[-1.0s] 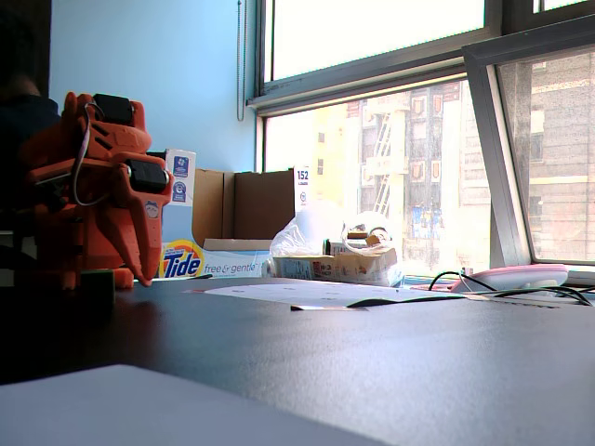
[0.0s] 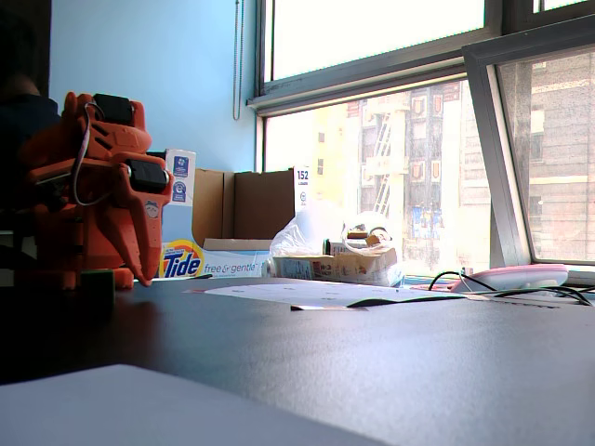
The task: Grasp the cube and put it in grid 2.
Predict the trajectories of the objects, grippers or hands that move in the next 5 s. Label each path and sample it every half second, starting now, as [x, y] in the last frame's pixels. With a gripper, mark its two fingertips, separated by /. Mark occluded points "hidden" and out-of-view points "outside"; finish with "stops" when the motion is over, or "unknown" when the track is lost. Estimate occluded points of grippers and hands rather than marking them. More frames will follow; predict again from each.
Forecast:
green cube: [97, 289] [97, 289] [97, 289] [97, 289] [97, 289] [97, 289] [99, 288] [111, 240] [218, 126] [334, 129] [372, 197]
orange gripper: [147, 284]/[151, 280] [144, 277]/[148, 271] [140, 268]/[167, 247] [124, 247]/[156, 217] [106, 261]/[116, 251] [97, 278]/[96, 275] [92, 288]/[87, 287] [101, 242]/[97, 239] [196, 131]/[214, 117] [311, 134]/[340, 119] [351, 200]/[382, 195]

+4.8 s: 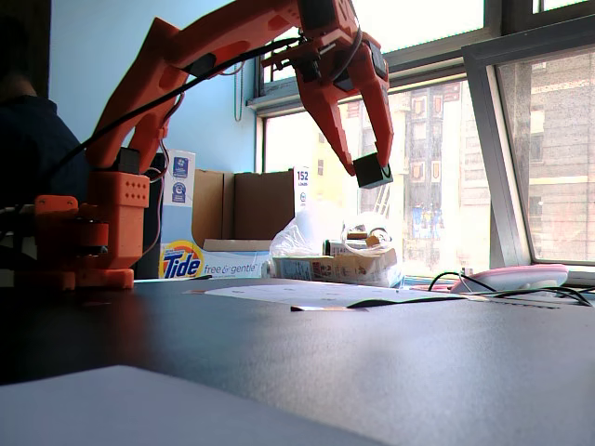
green cube: [373, 170] [370, 237] [368, 274] [367, 284] stops
orange gripper: [352, 174]/[383, 165] [350, 239]/[381, 238] [350, 273]/[380, 276] [346, 282]/[411, 283] [272, 185]/[332, 168] [181, 63]/[223, 23] [167, 157]/[192, 133] [153, 251]/[161, 242] [150, 277]/[154, 272] [149, 283]/[152, 278] [149, 283]/[152, 278]

